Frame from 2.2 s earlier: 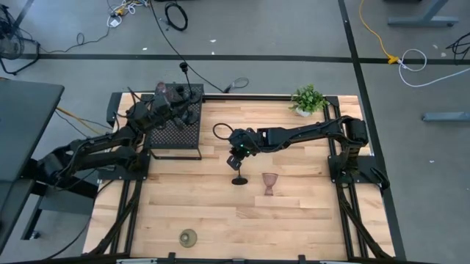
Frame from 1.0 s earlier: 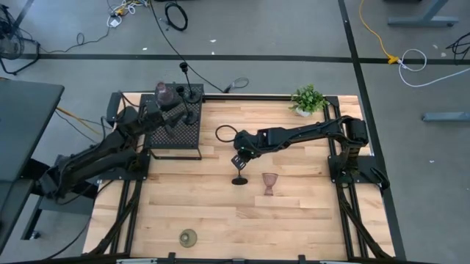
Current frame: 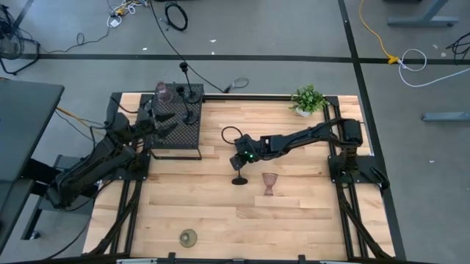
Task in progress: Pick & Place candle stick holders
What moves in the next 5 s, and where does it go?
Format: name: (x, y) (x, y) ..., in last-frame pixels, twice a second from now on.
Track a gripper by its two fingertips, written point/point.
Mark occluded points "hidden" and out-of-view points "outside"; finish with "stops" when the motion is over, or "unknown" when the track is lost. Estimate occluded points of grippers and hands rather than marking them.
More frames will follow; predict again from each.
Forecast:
black metal candlestick holder: (239, 166) (241, 165) (236, 159) (230, 152) (224, 148) (215, 146) (204, 144) (195, 136) (195, 131) (184, 130) (187, 124)
robot's left gripper: (176, 115)/(179, 124) (178, 120)/(180, 129) (180, 126)/(180, 135) (180, 128)/(180, 137) (181, 132)/(180, 140) (181, 132)/(180, 141) (181, 129)/(180, 138) (181, 129)/(180, 138) (179, 126)/(178, 136) (179, 124)/(178, 134) (179, 122)/(178, 131)
robot's right gripper: (234, 160)/(241, 156) (235, 160)/(239, 157) (236, 158)/(236, 157) (227, 147)/(227, 147) (215, 143)/(215, 143) (210, 141)/(210, 141) (199, 140)/(199, 140) (189, 132)/(189, 132) (190, 126)/(190, 126) (178, 125)/(178, 125) (181, 120)/(181, 120)

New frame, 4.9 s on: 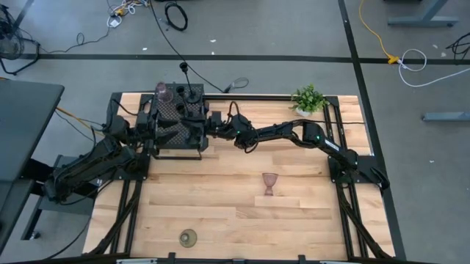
black metal candlestick holder: (187, 124) (185, 124) (182, 124) (180, 124) (178, 125) (178, 125) (178, 125) (179, 123) (181, 120) (181, 121) (177, 124)
robot's left gripper: (179, 122)/(178, 132) (178, 120)/(178, 129) (178, 121)/(178, 130) (178, 121)/(178, 130) (178, 120)/(179, 129) (178, 120)/(179, 129) (178, 119)/(179, 128) (178, 119)/(179, 128) (168, 111)/(171, 119) stops
robot's right gripper: (181, 120)/(181, 120) (180, 121)/(180, 121) (176, 120)/(176, 120) (174, 123)/(174, 123) (174, 123)/(174, 123) (174, 120)/(174, 120) (174, 119)/(174, 119) (175, 117)/(175, 117) (177, 112)/(177, 112) (175, 117)/(175, 117) (168, 122)/(168, 122)

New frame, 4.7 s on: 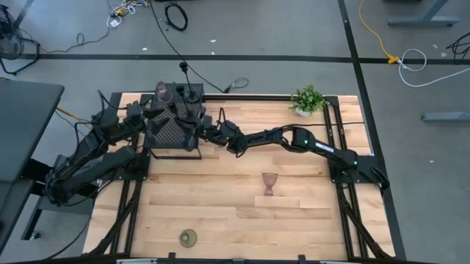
black metal candlestick holder: (181, 122) (175, 126) (177, 129) (181, 133) (184, 131) stops
robot's right gripper: (176, 119)/(176, 119) (167, 122)/(167, 122) (165, 123)/(165, 123) (173, 123)/(173, 122) (171, 129)/(172, 126) (168, 129)/(169, 125) (167, 134)/(169, 125) (167, 134)/(169, 122) (167, 135)/(170, 123) (169, 132)/(172, 121) (187, 133)/(190, 121)

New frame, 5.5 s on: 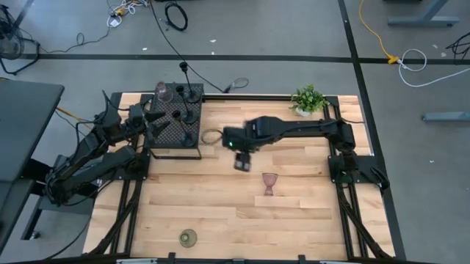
pink glass goblet candle holder: (269, 183) (269, 183) (269, 183) (269, 183) (264, 180) (252, 179) (248, 178) hidden hidden hidden hidden
robot's right gripper: (236, 155)/(239, 144) (267, 174)/(270, 162) (288, 183)/(290, 172) (281, 203)/(285, 192) (261, 202)/(264, 191) (260, 202)/(264, 191) (254, 197)/(261, 188) (242, 187)/(250, 181) (247, 188)/(256, 184) (242, 189)/(251, 184) (246, 182)/(246, 170)

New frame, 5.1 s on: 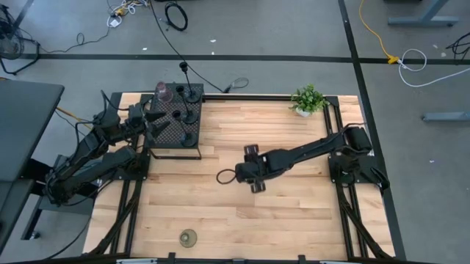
robot's right gripper: (248, 174)/(246, 163) (244, 170)/(240, 161) (243, 173)/(239, 163) (237, 169)/(234, 162) (248, 159)/(246, 153) (235, 171)/(239, 166) (230, 174)/(235, 168) (227, 179)/(232, 173) (226, 175)/(231, 169) (234, 176)/(234, 175) (224, 163)/(224, 162)

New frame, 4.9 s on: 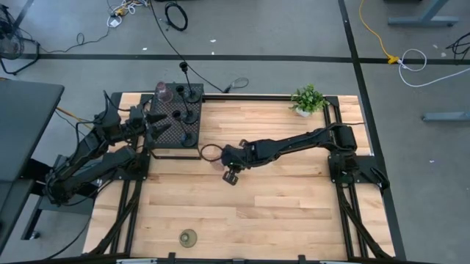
robot's left gripper: (169, 116)/(172, 125) (172, 129)/(172, 137) (173, 143)/(173, 149) (190, 164)/(188, 171) (206, 171)/(207, 178) (224, 160)/(227, 166) (230, 152)/(235, 157) (231, 151)/(236, 155) (230, 151)/(236, 154) (230, 152)/(235, 155) (228, 154)/(233, 157)
robot's right gripper: (229, 164)/(230, 163) (226, 158)/(226, 157) (240, 148)/(241, 147) (245, 144)/(246, 143) (260, 131)/(261, 131) (275, 127)/(276, 126) (283, 131)/(283, 130) (283, 137)/(284, 136) (282, 140)/(283, 139) stops

